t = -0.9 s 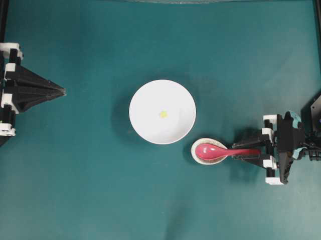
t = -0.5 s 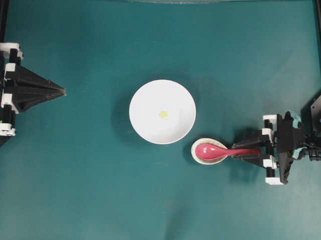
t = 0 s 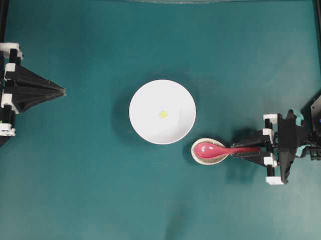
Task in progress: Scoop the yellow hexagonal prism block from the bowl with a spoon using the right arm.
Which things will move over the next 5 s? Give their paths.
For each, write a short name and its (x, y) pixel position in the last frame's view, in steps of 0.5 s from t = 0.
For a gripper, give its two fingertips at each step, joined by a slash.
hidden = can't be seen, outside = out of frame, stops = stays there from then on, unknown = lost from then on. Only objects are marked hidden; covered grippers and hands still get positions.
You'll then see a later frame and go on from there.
red spoon: (224, 151) (226, 140) (225, 127) (219, 118) (208, 113) (198, 107) (193, 106) (190, 108) (188, 110) (184, 112) (178, 112)
robot's right gripper: (237, 158)/(237, 141) (241, 148)/(241, 130) (243, 136)/(242, 118) (236, 117)/(237, 99) (227, 105)/(229, 88) (212, 111)/(212, 93) (203, 107)/(205, 90) (201, 112)/(203, 95) (199, 114)/(201, 98) (193, 114)/(195, 98) (188, 114)/(190, 98)

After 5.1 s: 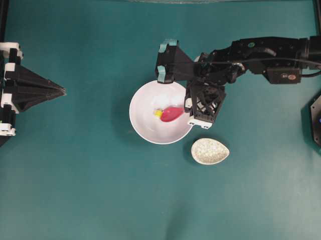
red spoon: (177, 113) (164, 112) (157, 112) (155, 112) (158, 108) (162, 108) (164, 102) (169, 99) (177, 96) (180, 93) (180, 93)
yellow hexagonal block: (158, 113) (146, 112) (137, 110) (135, 108) (152, 108) (147, 107) (148, 101) (151, 98) (158, 95) (160, 92) (160, 92)
robot's right gripper: (186, 114)/(187, 98) (175, 114)/(177, 98) (170, 116)/(172, 100) (169, 116)/(171, 100) (171, 114)/(174, 97) (175, 114)/(178, 98) (177, 108)/(181, 92) (183, 106)/(186, 88) (193, 104)/(196, 86) (197, 101)/(200, 83) (197, 101)/(200, 83)

